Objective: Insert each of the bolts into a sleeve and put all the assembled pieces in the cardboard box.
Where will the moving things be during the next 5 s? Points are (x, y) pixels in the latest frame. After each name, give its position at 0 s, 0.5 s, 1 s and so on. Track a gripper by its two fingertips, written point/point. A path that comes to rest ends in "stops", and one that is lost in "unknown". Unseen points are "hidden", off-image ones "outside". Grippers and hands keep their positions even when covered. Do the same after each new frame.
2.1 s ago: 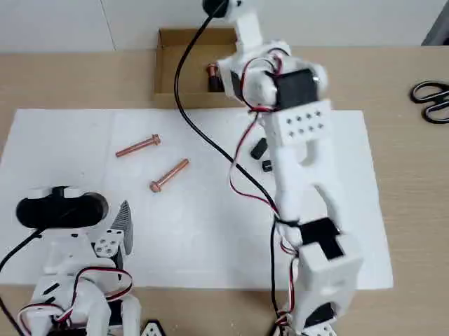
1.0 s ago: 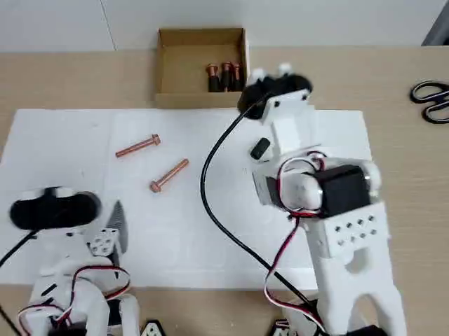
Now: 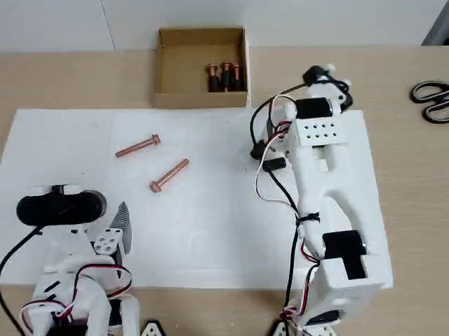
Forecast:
black sleeve: (274, 165) (274, 165) (274, 165) (277, 169) (269, 175) (265, 181) (265, 181) (260, 181) (262, 179) (261, 176) (270, 165)
left gripper: (63, 202)/(124, 202) (63, 202)/(124, 202) (63, 202)/(124, 202) (63, 202)/(124, 202) (63, 202)/(124, 202) (63, 202)/(124, 202) (63, 202)/(124, 202) (63, 202)/(124, 202) (63, 202)/(124, 202) (66, 193)/(124, 195) (90, 156)/(131, 173)
right gripper: (271, 146)/(292, 162) (267, 151)/(285, 172) (267, 155)/(279, 178) (269, 162)/(284, 176) (260, 168)/(280, 173) (254, 176)/(277, 175) (253, 176)/(276, 174) (252, 176)/(269, 173) (254, 175)/(267, 172) (253, 172)/(267, 169) (263, 160)/(276, 158)

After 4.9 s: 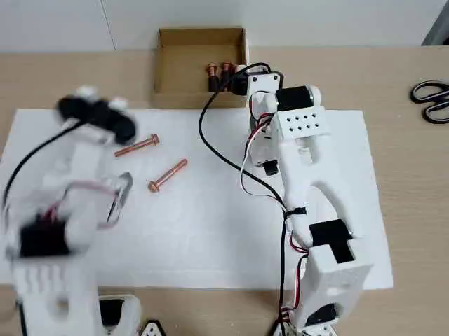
copper bolt: (138, 146) (138, 146) (138, 146) (132, 138) (124, 130) (128, 114) (159, 118) (184, 131) (206, 141) (218, 148) (222, 155)
left gripper: (86, 158)/(130, 175) (107, 149)/(136, 165) (128, 140)/(141, 155) (127, 133)/(137, 144) (120, 126)/(130, 133) (122, 115)/(134, 118) (153, 120)/(165, 121) (180, 132)/(192, 132) (202, 142)/(214, 142) (214, 150)/(225, 150) (218, 158)/(229, 158)
right gripper: (262, 160)/(276, 158) (263, 161)/(277, 158) (264, 161)/(278, 158) (263, 158)/(276, 155) (260, 154)/(274, 150) (258, 150)/(272, 145) (250, 166)/(264, 160) (241, 185)/(254, 178) (232, 192)/(245, 184) (229, 195)/(241, 187) (230, 195)/(242, 186)

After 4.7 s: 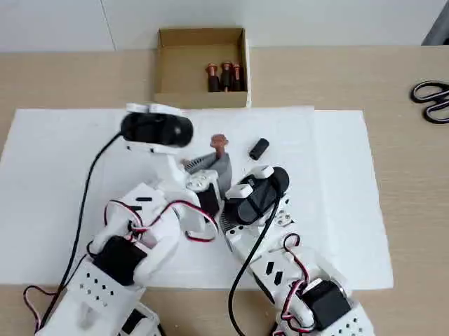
copper bolt: (220, 150) (223, 158) (227, 177) (231, 190) (236, 189) hidden (217, 57) (206, 74) (201, 76) (189, 83) (180, 89)
left gripper: (216, 153)/(227, 153) (220, 161)/(231, 162) (222, 181)/(232, 182) (220, 191)/(236, 197) (177, 181)/(214, 184) (123, 176)/(168, 173) (107, 178)/(149, 174) (110, 183)/(151, 179) stops
right gripper: (229, 195)/(241, 187) (230, 195)/(243, 186) (231, 195)/(243, 186) (231, 195)/(244, 186) (234, 194)/(246, 186) (245, 139)/(258, 132) (213, 62)/(224, 57) (203, 77)/(214, 73) (201, 72)/(221, 66) (203, 62)/(229, 54) (218, 67)/(252, 58)

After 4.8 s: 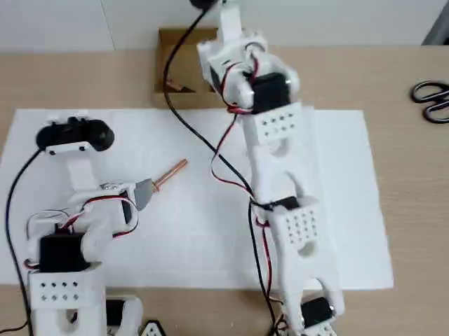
left gripper: (110, 183)/(151, 179) (110, 183)/(151, 179) (110, 183)/(151, 179) (111, 184)/(152, 181) (111, 185)/(152, 182) (112, 187)/(153, 184) (112, 188)/(153, 185) (112, 188)/(153, 185) (113, 189)/(153, 187) stops
right gripper: (206, 53)/(236, 45) (235, 89)/(276, 78) (265, 124)/(316, 111) (264, 159)/(304, 149) (264, 185)/(297, 176) (265, 196)/(297, 187) (265, 200)/(297, 191) stops

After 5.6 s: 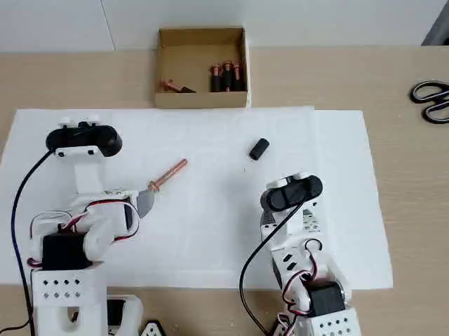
black sleeve: (259, 148) (259, 148) (259, 148) (259, 148) (259, 148) (259, 148) (259, 148) (260, 149) (263, 157) (268, 167) (269, 176)
right gripper: (265, 200)/(297, 191) (265, 200)/(297, 191) (274, 178)/(308, 171) (282, 157)/(319, 152) (251, 130)/(279, 138) (243, 130)/(269, 141) (248, 135)/(270, 148) (252, 140)/(271, 152) (257, 148)/(271, 155) (260, 161)/(277, 162) (260, 171)/(279, 170)

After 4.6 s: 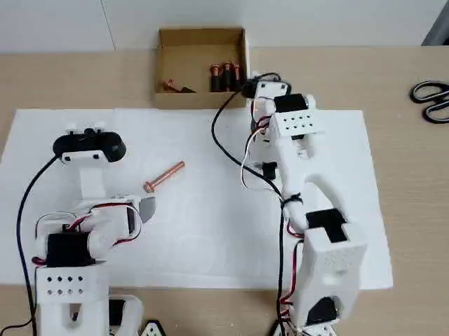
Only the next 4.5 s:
black sleeve: (269, 169) (269, 178) (267, 179) (268, 173) (274, 164) (294, 155) (293, 154) (284, 155) stops
left gripper: (114, 197)/(155, 197) (114, 197)/(155, 197) (114, 197)/(155, 197) (114, 197)/(155, 197) (115, 195)/(155, 197) (118, 183)/(154, 195) (130, 171)/(153, 191) (140, 170)/(158, 188) (145, 170)/(159, 185) (150, 171)/(160, 182)
right gripper: (260, 165)/(279, 164) (260, 173)/(279, 171) (259, 174)/(274, 172) (260, 169)/(274, 166) (267, 161)/(281, 158) (287, 151)/(301, 149) (285, 150)/(300, 148) (276, 151)/(291, 148) stops

